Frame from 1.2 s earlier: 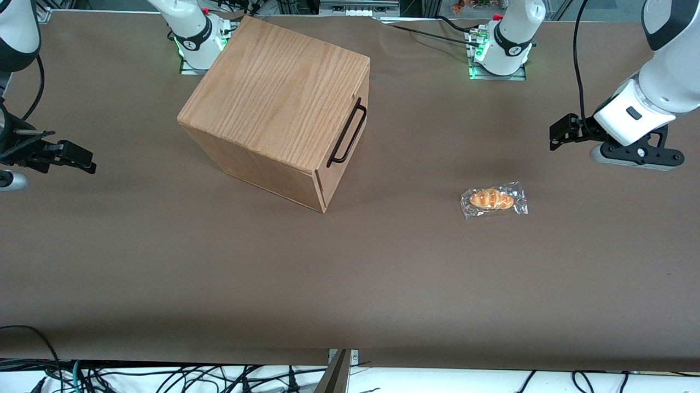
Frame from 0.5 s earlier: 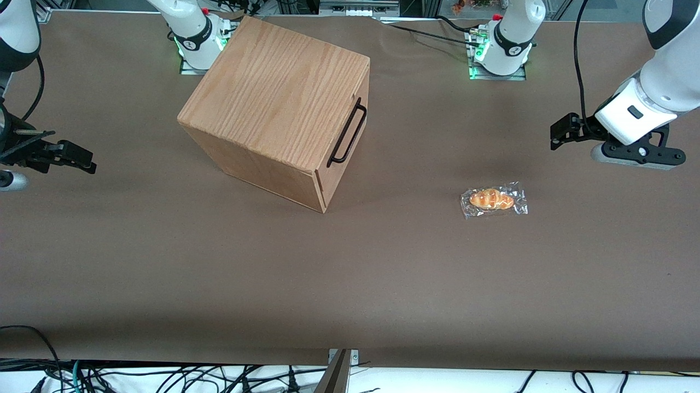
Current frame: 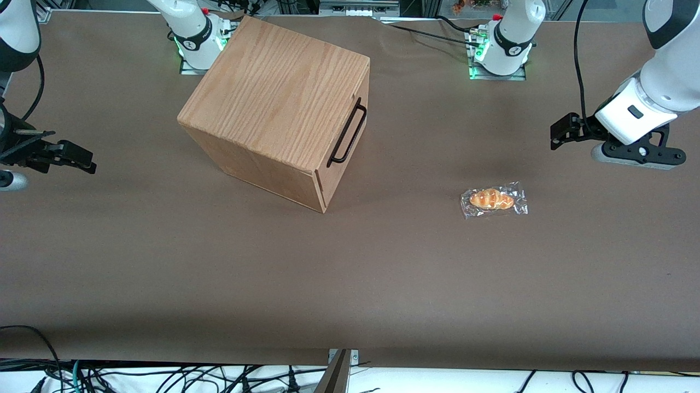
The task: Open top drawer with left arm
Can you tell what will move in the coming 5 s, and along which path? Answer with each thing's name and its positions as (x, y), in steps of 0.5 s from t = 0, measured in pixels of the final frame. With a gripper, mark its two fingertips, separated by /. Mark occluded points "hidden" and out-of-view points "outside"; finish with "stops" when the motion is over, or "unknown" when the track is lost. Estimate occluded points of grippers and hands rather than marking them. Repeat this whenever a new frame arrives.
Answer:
wooden top drawer with black handle: (297, 116) (297, 116) (297, 116) (297, 116) (297, 116) (297, 116) (297, 116) (298, 116) (301, 117) (312, 122) (326, 128)
gripper: (554, 146)/(597, 151) (553, 143)/(596, 149) (537, 138)/(579, 143) (444, 119)/(481, 130) (375, 124)/(408, 141) (357, 129)/(388, 146) (351, 127)/(381, 144) (353, 130)/(382, 146) (356, 134)/(385, 150) (370, 139)/(399, 154) (385, 145)/(415, 159)

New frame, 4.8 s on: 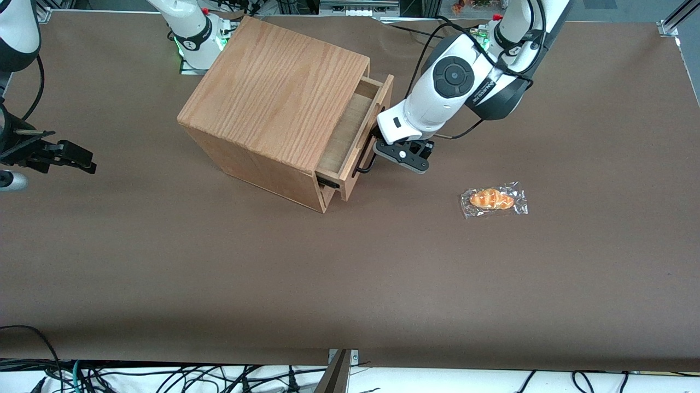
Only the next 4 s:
wooden top drawer with black handle: (320, 126) (334, 131) (345, 135) (361, 143) (372, 148) stops
gripper: (378, 142)/(408, 157) (394, 148)/(424, 162) (404, 153)/(434, 167) (421, 160)/(451, 175) (434, 166)/(464, 181) (434, 166)/(464, 181) (432, 161)/(462, 176) (465, 144)/(498, 159) (534, 150)/(576, 162)

